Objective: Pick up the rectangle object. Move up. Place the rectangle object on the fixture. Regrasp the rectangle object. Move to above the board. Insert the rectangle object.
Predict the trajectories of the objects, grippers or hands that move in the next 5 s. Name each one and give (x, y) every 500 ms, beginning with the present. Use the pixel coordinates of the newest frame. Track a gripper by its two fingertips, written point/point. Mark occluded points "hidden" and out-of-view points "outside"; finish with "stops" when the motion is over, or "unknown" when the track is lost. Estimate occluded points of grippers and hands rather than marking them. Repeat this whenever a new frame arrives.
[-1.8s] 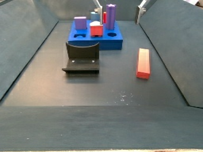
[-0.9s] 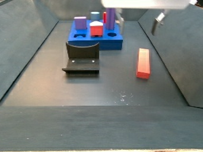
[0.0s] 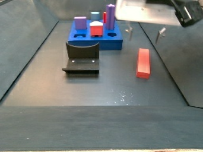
red rectangular block: (143, 63) (143, 63) (143, 63) (143, 63) (141, 63) (139, 62) (139, 61) (139, 59) (141, 50) (144, 41) (148, 29)
gripper: (131, 40)/(154, 43) (138, 42)/(160, 45) (130, 49)/(151, 52) (130, 51)/(150, 54) (129, 54)/(149, 57) (135, 54)/(143, 56) (135, 53)/(144, 54) (135, 51)/(144, 52) (137, 43)/(147, 44) (138, 35)/(148, 37) (141, 23)/(152, 25)

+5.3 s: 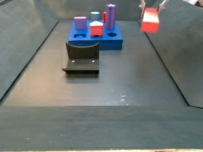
red rectangular block: (150, 21) (157, 21) (147, 27) (137, 33) (123, 31) (110, 25) (100, 23) (92, 22) (88, 32) (85, 43) (84, 46)
gripper: (143, 16)/(154, 17) (143, 16)/(155, 16) (134, 22)/(146, 22) (123, 27)/(135, 27) (111, 21)/(123, 21) (102, 14)/(114, 14) (92, 10)/(104, 10) (85, 8)/(96, 8) (78, 11)/(89, 11) (79, 29)/(89, 29) (79, 33)/(89, 33)

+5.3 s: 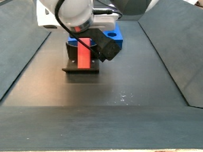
gripper: (79, 33)/(89, 33) (71, 25)/(94, 25) (68, 5)/(94, 5) outside outside outside outside outside outside outside (68, 7)/(94, 4)

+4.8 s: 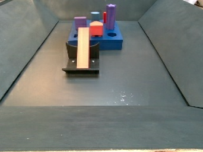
red rectangular block: (83, 48) (83, 48) (83, 48) (85, 43) (89, 30) (92, 14) (95, 4) (105, 1) hidden hidden hidden
gripper: outside (69, 19)/(94, 18) (71, 35)/(93, 34) (79, 35)/(89, 34) (83, 20)/(94, 19) (85, 0)/outside outside outside outside outside outside

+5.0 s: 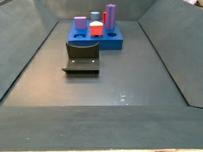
red rectangular block: hidden hidden hidden (85, 1) (81, 2) (78, 4) (77, 7) (78, 9) (80, 11) (82, 12) (83, 13)
gripper: outside outside outside outside outside outside outside outside (81, 1)/(89, 2) stops

